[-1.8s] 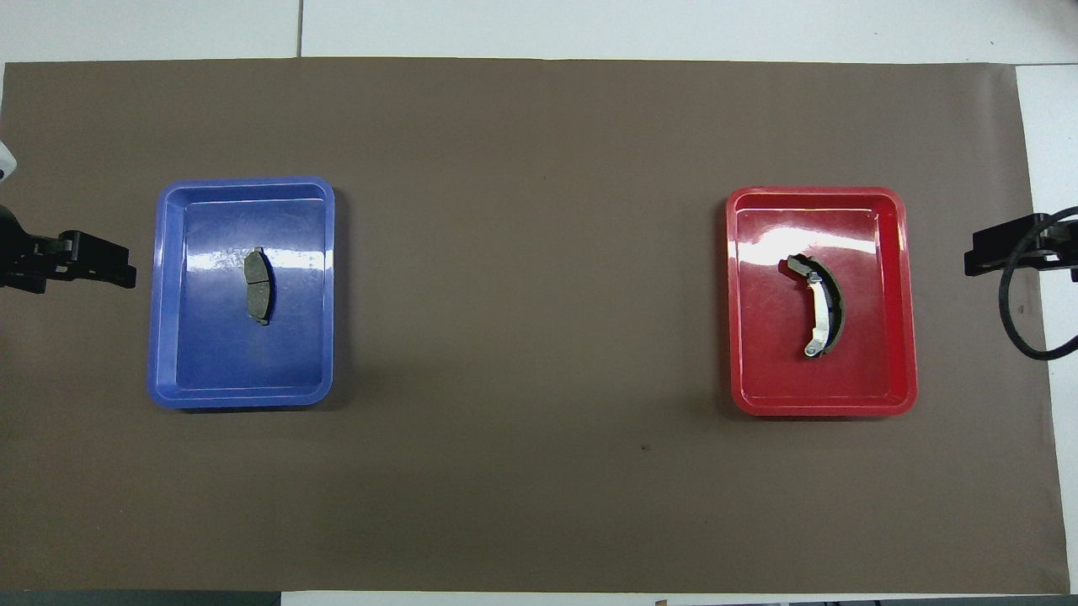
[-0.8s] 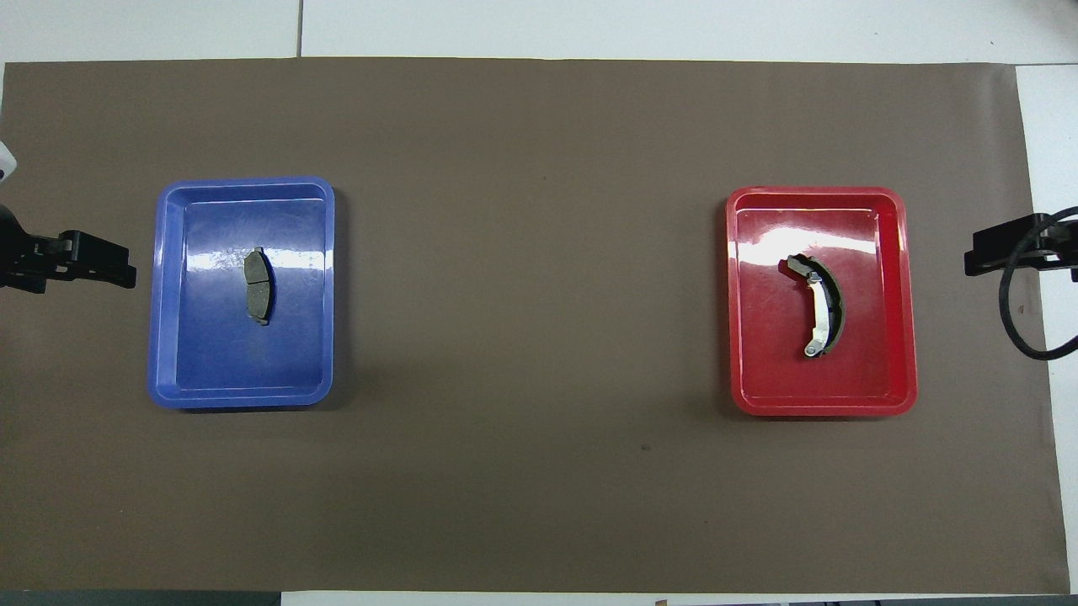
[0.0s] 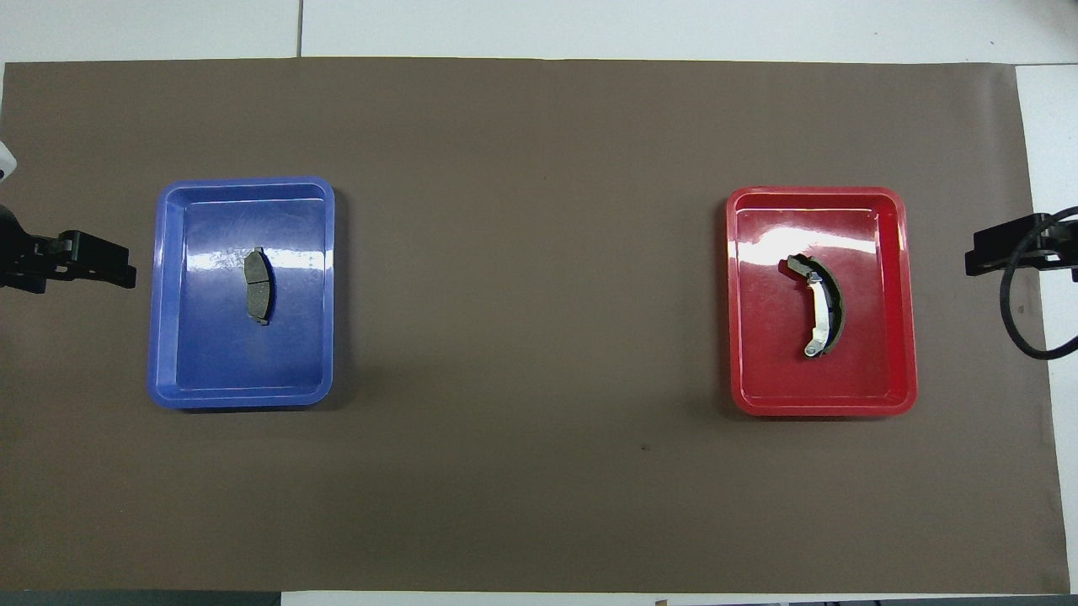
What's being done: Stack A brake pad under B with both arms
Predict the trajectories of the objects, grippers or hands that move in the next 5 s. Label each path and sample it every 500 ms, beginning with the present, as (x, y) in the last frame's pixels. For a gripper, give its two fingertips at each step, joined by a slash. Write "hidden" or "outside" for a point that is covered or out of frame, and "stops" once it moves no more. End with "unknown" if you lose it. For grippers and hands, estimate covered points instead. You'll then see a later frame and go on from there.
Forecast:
flat dark gray brake pad: (258, 286) (258, 286) (258, 286) (258, 286) (258, 286) (258, 286) (259, 290) (298, 267) (411, 291) (494, 315) (510, 316)
robot's left gripper: (119, 274)/(33, 281) (119, 274)/(33, 281) (110, 286)/(21, 292) (172, 273)/(94, 276) (262, 263)/(200, 268) (283, 276)/(227, 282) (267, 283)/(243, 286) (294, 259)/(268, 259) (432, 286)/(406, 284) (511, 312)/(486, 314) (523, 312)/(498, 314)
robot's right gripper: (1076, 268)/(977, 263) outside/(977, 263) outside/(977, 263) outside/(977, 263) outside/(977, 263) outside/(977, 263) outside/(978, 263) (1064, 254)/(967, 248) (961, 282)/(887, 275) (890, 299)/(826, 298) (873, 306)/(813, 309)

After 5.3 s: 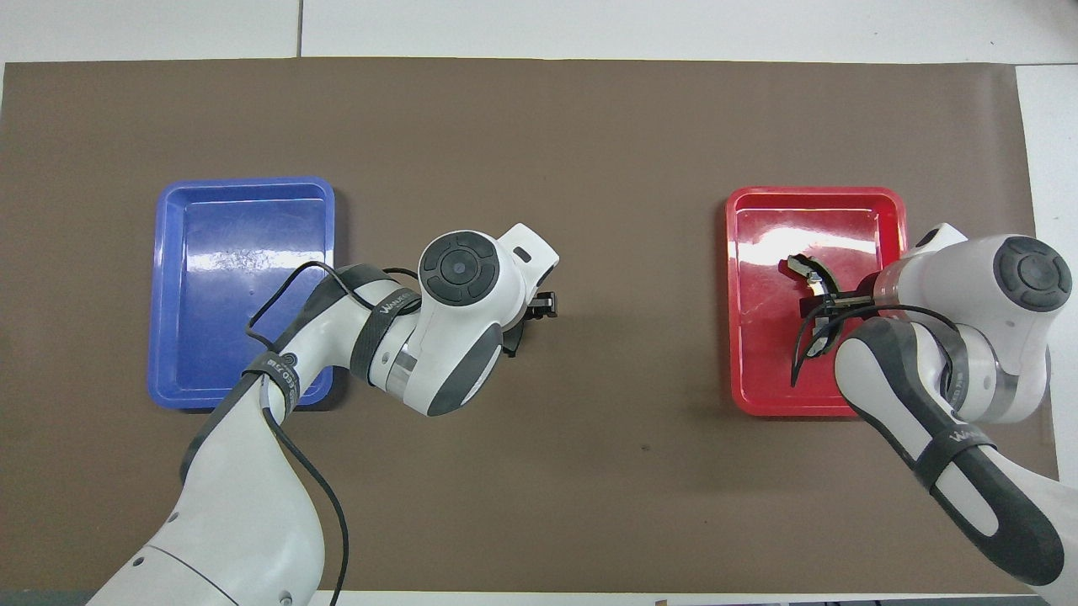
curved silver and black brake shoe: (817, 305) (817, 305) (817, 298) (818, 281) (732, 274) (599, 285) hidden hidden (526, 310) stops
robot's left gripper: (532, 306)/(483, 309) (467, 280)/(402, 292) (317, 259)/(248, 265) (166, 255)/(88, 244) (109, 275)/(19, 262) (119, 300)/(32, 286) (110, 275)/(21, 263) (111, 256)/(21, 243) (109, 257)/(19, 244) (115, 252)/(24, 248) (117, 258)/(26, 259)
robot's right gripper: (868, 305)/(809, 308) (861, 307)/(806, 311) (845, 312)/(811, 315) (838, 301)/(812, 304) (764, 276)/(734, 277) (609, 296)/(579, 293) (560, 310)/(532, 308) (551, 319)/(524, 316) stops

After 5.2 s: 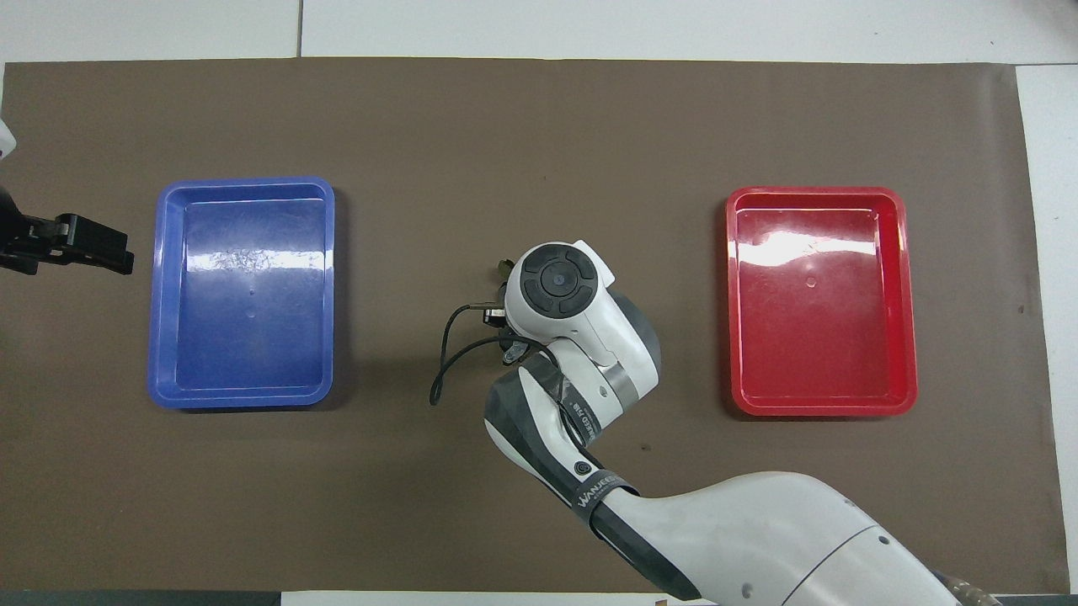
robot's right gripper: (546, 324)/(519, 322) (548, 330)/(499, 325) (609, 280)/(545, 268) (829, 214)/(751, 204) (993, 265)/(899, 246) (1065, 296)/(964, 279) (1059, 295)/(958, 279) (1060, 291)/(957, 278) outside/(1010, 272) outside/(1000, 270) outside/(998, 270)

